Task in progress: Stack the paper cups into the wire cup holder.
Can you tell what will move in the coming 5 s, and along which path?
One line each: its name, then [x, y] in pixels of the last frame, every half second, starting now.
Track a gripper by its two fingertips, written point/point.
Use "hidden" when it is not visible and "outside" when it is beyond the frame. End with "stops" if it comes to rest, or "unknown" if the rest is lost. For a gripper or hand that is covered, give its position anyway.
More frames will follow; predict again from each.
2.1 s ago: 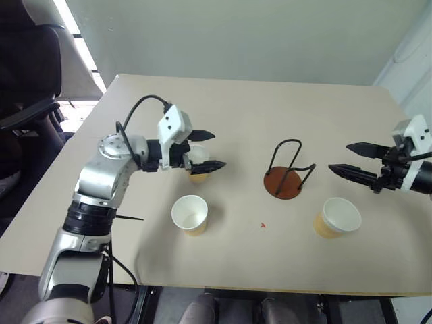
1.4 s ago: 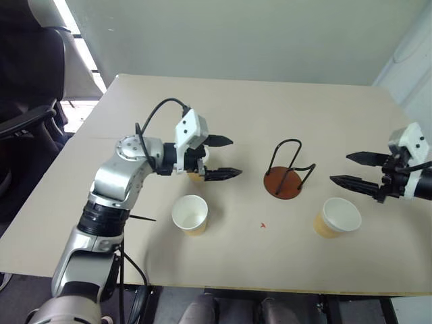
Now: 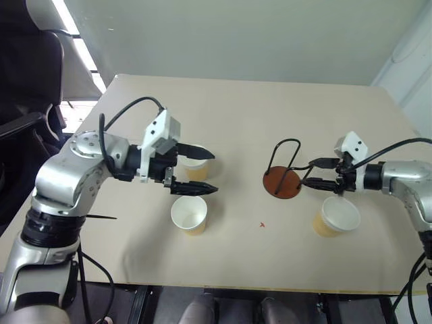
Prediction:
wire cup holder with round wooden base: [286, 172] [277, 176] [268, 185] [264, 201] [266, 211] stops
tan and white paper cup: [337, 217] [337, 217] [337, 217] [337, 217] [337, 217] [337, 217] [336, 217] [335, 216] [335, 215] [333, 207] [323, 161]
left gripper: [215, 157]/[219, 189] [213, 165]/[215, 198] [213, 174]/[212, 208] [215, 178]/[213, 213] stops
right gripper: [308, 163]/[300, 182] [298, 171]/[294, 178] [289, 180]/[288, 185] [284, 195]/[283, 200] [285, 200]/[283, 217] [295, 188]/[290, 220] [315, 188]/[308, 220] [335, 200]/[328, 233] [332, 215]/[329, 240] [335, 210]/[325, 218] [327, 167]/[313, 178]

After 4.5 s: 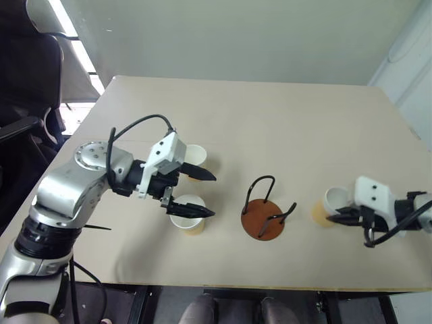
tan and white paper cup: [333, 207] [323, 161] [295, 184] [280, 194] [268, 205] stops
left gripper: [217, 180]/[215, 214] [218, 179]/[216, 213] [219, 178]/[217, 212] [219, 180]/[217, 214] [215, 182]/[212, 217] [197, 190]/[191, 229] [189, 192]/[181, 230] [189, 196]/[178, 233] [189, 202]/[180, 233] [189, 209]/[185, 228] [188, 215]/[190, 223]
right gripper: [335, 210]/[325, 218] [327, 167]/[313, 178] [297, 191]/[288, 202] [283, 196]/[278, 211] [275, 185]/[276, 211] [284, 162]/[283, 187] [296, 172]/[298, 202] [301, 174]/[305, 216] stops

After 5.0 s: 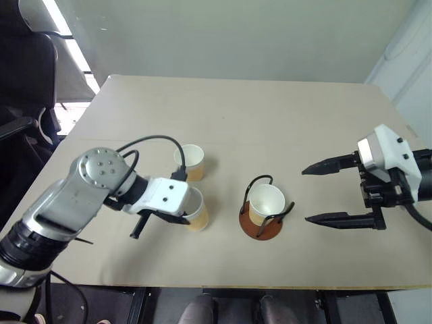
tan and white paper cup: [190, 209] [211, 162] [239, 127] [274, 149] [279, 166] [276, 179] [275, 187] [276, 201] stops
left gripper: [188, 215]/[190, 223] [206, 167]/[212, 180] [230, 129]/[238, 146] [265, 151]/[268, 167] [270, 169]/[271, 183] [268, 182]/[267, 194] [269, 187]/[262, 199] [283, 180]/[256, 201] [256, 148]/[234, 178] [214, 141]/[199, 169] [203, 149]/[190, 172]
right gripper: [301, 173]/[304, 219] [304, 174]/[305, 216] [309, 175]/[308, 215] [324, 173]/[320, 212] [342, 157]/[335, 201] [350, 150]/[340, 197] [350, 151]/[339, 197] [350, 151]/[339, 198] [336, 152]/[327, 197] [325, 152]/[320, 197] [323, 152]/[319, 196]

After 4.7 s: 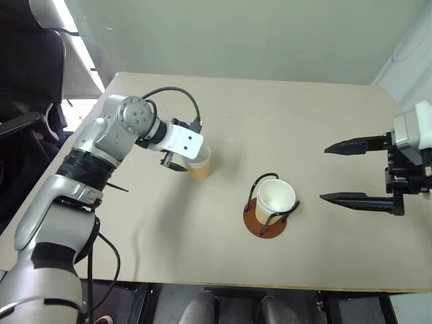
tan and white paper cup: [196, 161] [197, 161] [198, 159] [231, 139] [263, 140] [276, 166] [269, 168] [263, 171] [270, 169] [271, 167] [272, 172]
left gripper: [203, 145]/[188, 170] [204, 152]/[191, 173] [200, 165]/[196, 173] [224, 145]/[230, 160] [251, 141]/[260, 165] [265, 166]/[269, 189] [261, 172]/[261, 189] [254, 177]/[254, 191] [259, 174]/[261, 189] stops
right gripper: [324, 151]/[319, 196] [323, 152]/[318, 196] [322, 151]/[318, 195] [322, 152]/[317, 195] [330, 154]/[324, 197] [347, 146]/[340, 192] [353, 134]/[343, 183] stops

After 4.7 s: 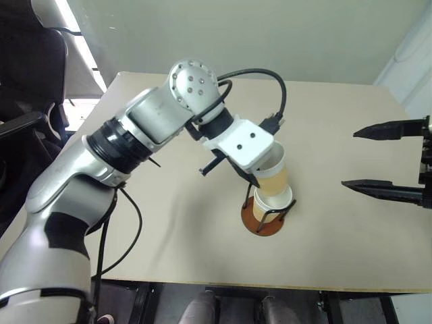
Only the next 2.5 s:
tan and white paper cup: [269, 168] [273, 174] [277, 180] [279, 187] [277, 191] [275, 192]
left gripper: [259, 173]/[260, 188] [263, 175]/[263, 191] [267, 178]/[265, 194] [267, 156]/[258, 176] [251, 108]/[251, 141] [167, 98]/[189, 114]
right gripper: [353, 136]/[341, 182] [353, 136]/[340, 183] [352, 136]/[340, 183] [350, 132]/[336, 176] [347, 126]/[331, 162] [347, 129]/[323, 147]

